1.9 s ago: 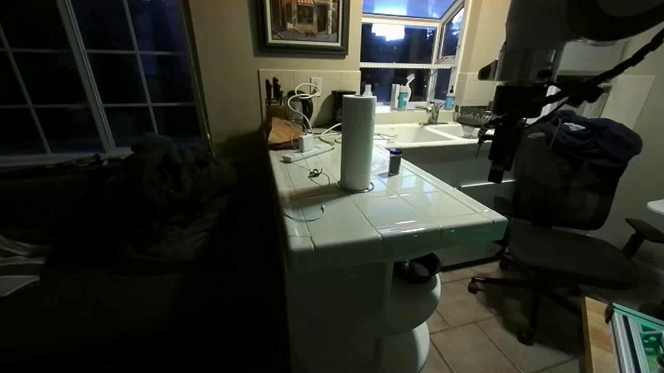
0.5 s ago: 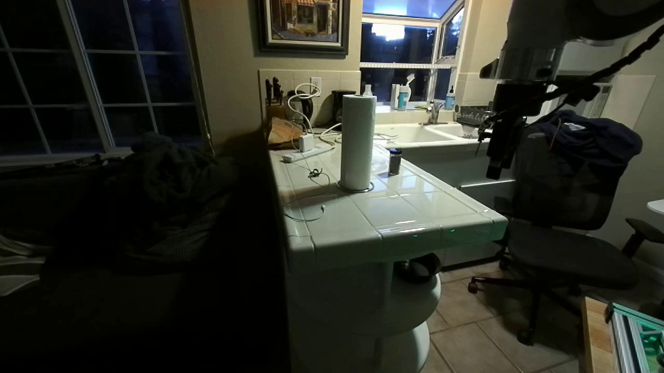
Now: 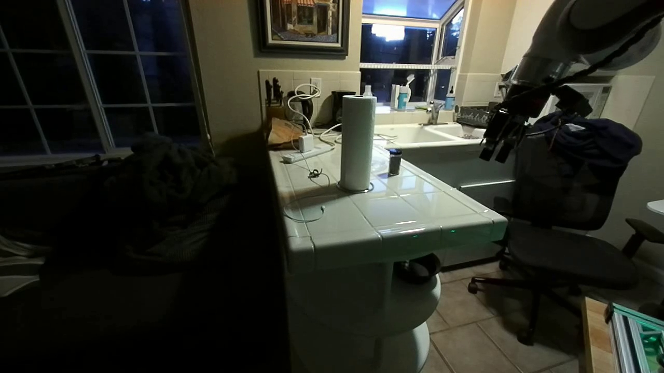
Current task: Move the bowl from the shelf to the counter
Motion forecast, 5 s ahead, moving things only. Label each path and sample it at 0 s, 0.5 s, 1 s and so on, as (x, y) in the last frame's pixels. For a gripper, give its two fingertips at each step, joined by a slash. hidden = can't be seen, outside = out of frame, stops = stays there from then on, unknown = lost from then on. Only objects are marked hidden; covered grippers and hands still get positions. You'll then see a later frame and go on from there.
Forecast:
gripper: (499, 162)/(485, 161) (508, 180)/(492, 174) (501, 191)/(486, 182) (496, 198)/(481, 190) (496, 205)/(481, 198) (496, 204)/(480, 197) (486, 213)/(472, 206) (481, 231)/(467, 224) (464, 244)/(452, 236) (446, 253)/(435, 245) (439, 260)/(430, 252)

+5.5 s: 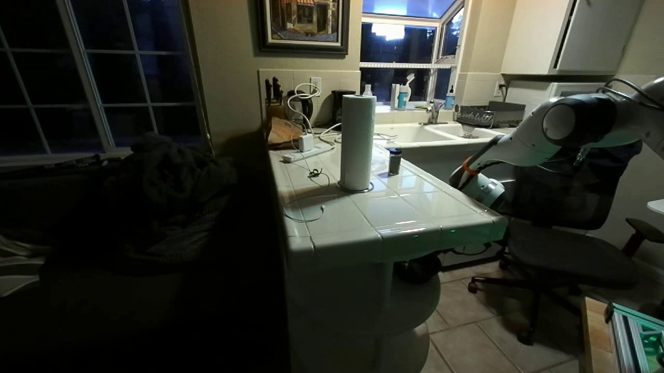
black bowl: (417, 266) (417, 266) (423, 267) (437, 259) (461, 253) (493, 248) (516, 239) (526, 223) (534, 204) (523, 184) (468, 169)
gripper: (433, 259)/(430, 257) (431, 259)/(430, 258) (436, 258)/(435, 257) (448, 249)/(447, 248) (467, 244)/(467, 244) (498, 237)/(498, 237) (514, 223)/(515, 223) (520, 209)/(521, 208) (528, 194)/(529, 193) (517, 174)/(518, 173) (470, 163)/(470, 162)

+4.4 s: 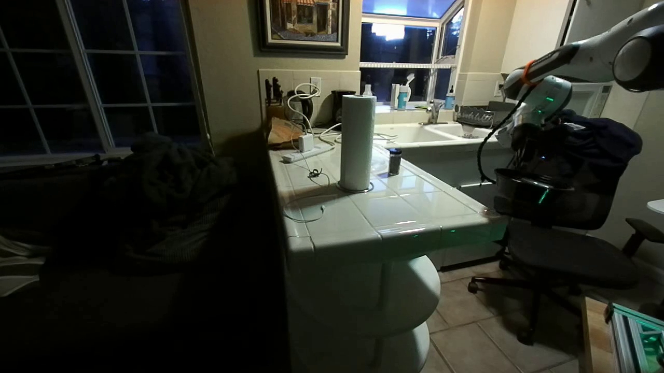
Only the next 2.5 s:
black bowl: (534, 189) (478, 167) (428, 174) (425, 177) (421, 181) (418, 183)
gripper: (523, 178)/(524, 177) (480, 164)/(480, 162) (443, 172)/(443, 170) (434, 178)/(433, 176) (445, 171)/(440, 160) (466, 153)/(457, 148)

